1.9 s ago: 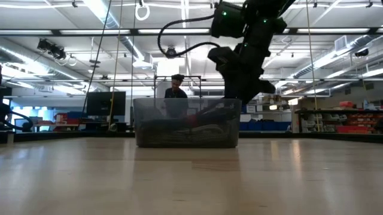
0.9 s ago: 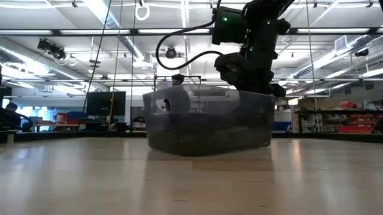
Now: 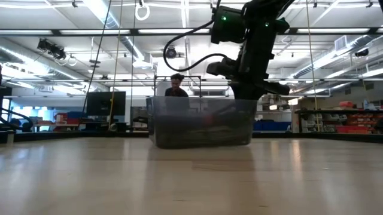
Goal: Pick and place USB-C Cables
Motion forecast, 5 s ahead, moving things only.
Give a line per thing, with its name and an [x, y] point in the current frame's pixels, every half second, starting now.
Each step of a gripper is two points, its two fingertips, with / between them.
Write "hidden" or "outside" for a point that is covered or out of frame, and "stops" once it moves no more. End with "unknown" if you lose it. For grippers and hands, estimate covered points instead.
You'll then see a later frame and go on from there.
translucent plastic bin of cables: [202, 122] [195, 115] [191, 122] stops
robot's left gripper: outside outside outside outside [158, 69]/[159, 69] [178, 94]/[178, 94] [200, 113]/[200, 113] [209, 116]/[209, 116] [221, 111]/[221, 111] [235, 57]/[235, 57] [180, 40]/[180, 40]
robot's right gripper: [238, 119]/[238, 119] [224, 98]/[230, 101] [220, 98]/[230, 104] [234, 64]/[238, 69] [242, 40]/[242, 40] outside outside stops

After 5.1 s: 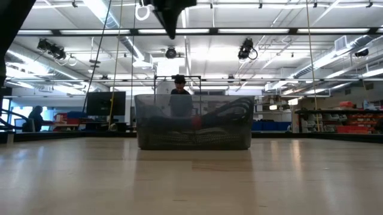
translucent plastic bin of cables: [194, 122] [194, 122] [194, 122] [194, 122] [194, 122] [194, 122] [194, 122] [194, 122] [194, 122] [195, 122] [205, 122]
robot's left gripper: [172, 39]/[172, 39] outside outside outside outside outside [125, 13]/[125, 13] [108, 91]/[108, 91] [131, 104]/[131, 104] [132, 113]/[132, 113] [156, 121]/[156, 121]
robot's right gripper: outside outside outside outside outside [239, 6]/[239, 6] outside outside stops

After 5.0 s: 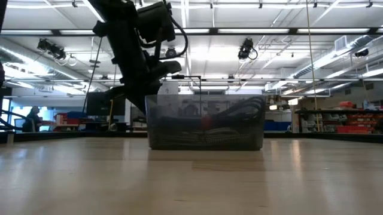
translucent plastic bin of cables: [205, 122] [205, 122] [205, 122] [205, 122] [200, 122] stops
robot's left gripper: [156, 121]/[156, 121] [138, 125]/[138, 125] [102, 129]/[102, 129] [103, 129]/[103, 129] [104, 129]/[104, 129] [104, 129]/[104, 129] [105, 129]/[105, 129] [109, 129]/[110, 129] [112, 128]/[112, 128] [111, 127]/[111, 127] [125, 65]/[125, 65]
robot's right gripper: outside [291, 18]/[291, 18] [275, 78]/[275, 78] [267, 101]/[267, 101] [253, 101]/[253, 101] [250, 102]/[250, 102] [267, 113]/[267, 113] [258, 109]/[258, 109] [248, 112]/[248, 112] [242, 105]/[242, 105] [244, 35]/[244, 35]

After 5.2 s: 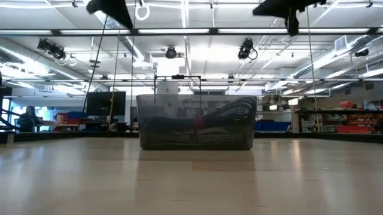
robot's left gripper: [132, 31]/[132, 31] outside outside outside outside outside outside outside outside outside outside
robot's right gripper: [252, 15]/[252, 15] outside outside outside outside outside outside outside outside outside [320, 12]/[319, 12]

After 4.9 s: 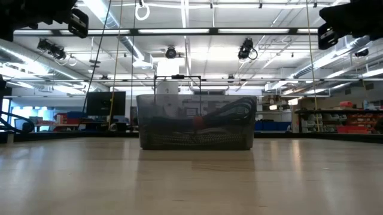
robot's left gripper: outside outside [91, 11]/[89, 9] [101, 20]/[99, 19] [97, 38]/[95, 37] [102, 47]/[101, 45] [106, 51]/[105, 50] stops
robot's right gripper: [321, 13]/[321, 13] [304, 33]/[304, 34] [310, 45]/[309, 46] [310, 44]/[309, 44] [311, 43]/[310, 44] [309, 48]/[309, 48] [304, 60]/[304, 60] [317, 52]/[316, 53] [318, 53]/[317, 53] [319, 53]/[318, 53] [318, 50]/[317, 50]

